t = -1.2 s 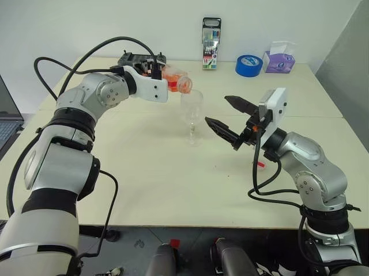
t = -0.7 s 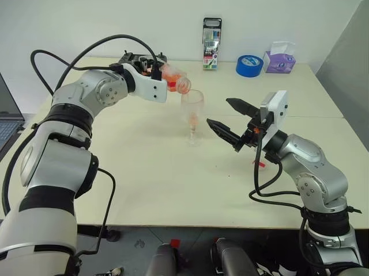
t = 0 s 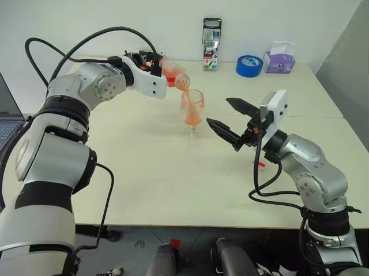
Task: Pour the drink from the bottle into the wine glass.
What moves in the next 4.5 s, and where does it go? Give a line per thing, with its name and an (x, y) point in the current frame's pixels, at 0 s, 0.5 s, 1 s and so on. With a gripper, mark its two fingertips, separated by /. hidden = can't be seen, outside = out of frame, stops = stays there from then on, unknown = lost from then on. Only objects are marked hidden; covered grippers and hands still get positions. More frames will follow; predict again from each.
clear plastic drink bottle: (157, 66) (157, 67) (160, 63) (161, 62) (165, 58) (132, 50) (115, 107) (117, 116) stops
left gripper: (155, 54)/(146, 71) (155, 55)/(146, 72) (157, 51)/(148, 68) (157, 51)/(151, 69) (151, 51)/(160, 69) (119, 58)/(141, 60) (105, 111)/(125, 110) (107, 119)/(127, 118) (106, 124)/(132, 123) (102, 130)/(134, 130)
right gripper: (225, 99)/(206, 118) (225, 99)/(205, 118) (225, 98)/(206, 118) (226, 99)/(206, 119) (227, 102)/(207, 122) (226, 121)/(209, 145) (223, 139)/(210, 165) (221, 135)/(208, 162) (223, 132)/(208, 158) (227, 135)/(211, 158)

